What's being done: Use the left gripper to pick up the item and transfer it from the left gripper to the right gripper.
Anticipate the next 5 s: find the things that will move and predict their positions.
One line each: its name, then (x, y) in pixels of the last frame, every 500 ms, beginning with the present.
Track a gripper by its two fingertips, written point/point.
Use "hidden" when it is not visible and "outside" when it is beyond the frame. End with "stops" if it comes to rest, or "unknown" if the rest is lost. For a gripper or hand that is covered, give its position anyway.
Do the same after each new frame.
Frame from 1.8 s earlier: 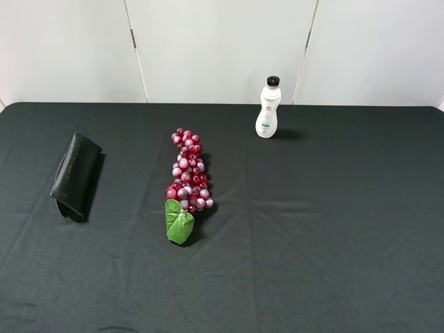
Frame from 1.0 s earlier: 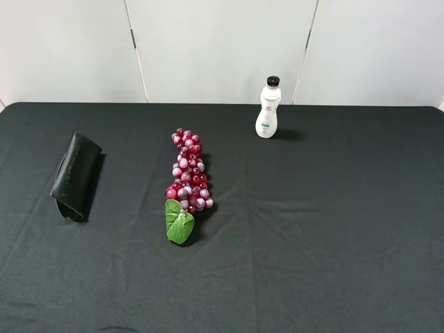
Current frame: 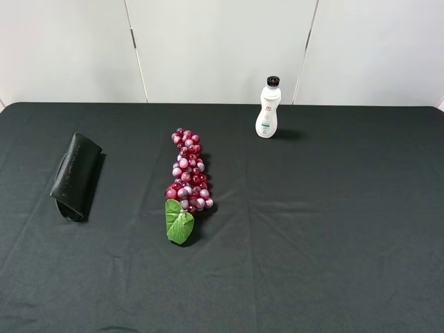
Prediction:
black leather glasses case: (76, 177) (76, 177) (76, 177) (76, 177) (76, 177) (76, 177) (78, 176) (81, 175) (77, 169) (63, 154) (46, 138)
left gripper: outside outside (27, 174)/(0, 179) (64, 187)/(7, 194) (81, 193)/(23, 202) (94, 196)/(39, 204) (97, 196)/(52, 202) (88, 194)/(60, 195) (76, 189)/(57, 186) (59, 178)/(40, 172) (39, 165)/(19, 158)

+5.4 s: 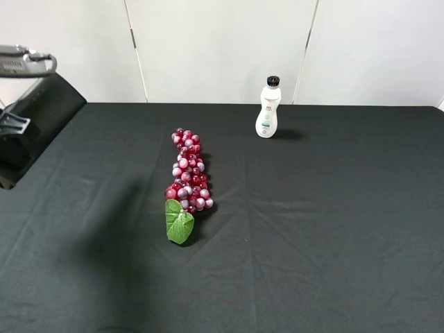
black leather glasses case: (33, 130) (75, 146) (116, 162) (154, 177) (178, 182) (187, 185) (188, 182) (191, 177) (197, 171) (207, 160) (219, 146)
left gripper: (24, 159)/(3, 151) (58, 173)/(46, 160) (92, 187)/(89, 169) (124, 199)/(127, 177) (147, 205)/(149, 181) (157, 207)/(159, 182) (159, 203)/(160, 179) (162, 198)/(164, 174) (169, 192)/(169, 169) (182, 184)/(181, 161) (196, 176)/(194, 153)
right gripper: outside outside outside outside (383, 173)/(427, 149) (338, 188)/(373, 149) (283, 195)/(309, 141) (254, 183)/(279, 129) (240, 173)/(265, 123) (237, 171)/(263, 121) (235, 167)/(262, 116)

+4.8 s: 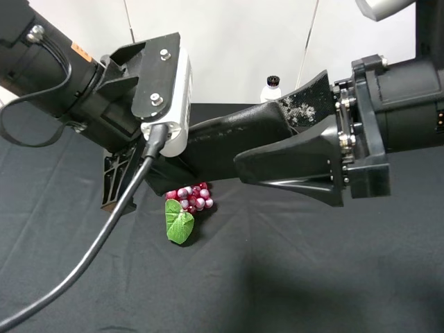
black leather glasses case: (219, 147) (220, 144) (221, 140) (223, 137) (222, 138) (220, 142) (220, 142) (219, 141) (219, 140) (219, 138) (220, 136)
left gripper: (195, 178)/(193, 154) (199, 174)/(196, 151) (203, 172)/(199, 149) (204, 171)/(201, 147) (204, 176)/(199, 146) (205, 193)/(188, 129) (178, 185)/(157, 117) (151, 176)/(127, 105) (101, 178)/(70, 102) (40, 192)/(0, 111) outside
right gripper: (235, 167)/(262, 117) (234, 167)/(260, 116) (231, 168)/(255, 121) (229, 163)/(250, 126) (237, 149)/(246, 130) (235, 153)/(245, 133) (235, 151)/(245, 131) (236, 148)/(245, 129) (236, 147)/(245, 128) (236, 145)/(245, 127) (237, 143)/(246, 124)

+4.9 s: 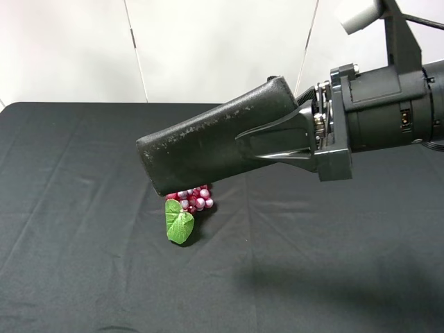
black leather glasses case: (219, 137) (224, 130) (231, 126) (238, 122) (259, 137) (272, 137) (294, 135) (320, 139) (331, 145) (356, 179) (367, 194)
right gripper: (237, 144)/(246, 126) (240, 138)/(248, 121) (245, 134)/(253, 117) (251, 130)/(259, 115) (269, 143)/(275, 130) (281, 142)/(286, 131) (300, 138)/(305, 128) (321, 140)/(326, 131) (325, 144)/(334, 130) (320, 145)/(332, 126) (320, 142)/(335, 120)

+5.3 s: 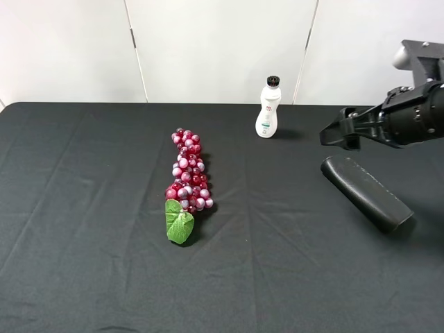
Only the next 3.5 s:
right gripper: (321, 139)/(339, 117) (360, 142)/(385, 117) (427, 200)/(443, 166) outside outside outside outside outside

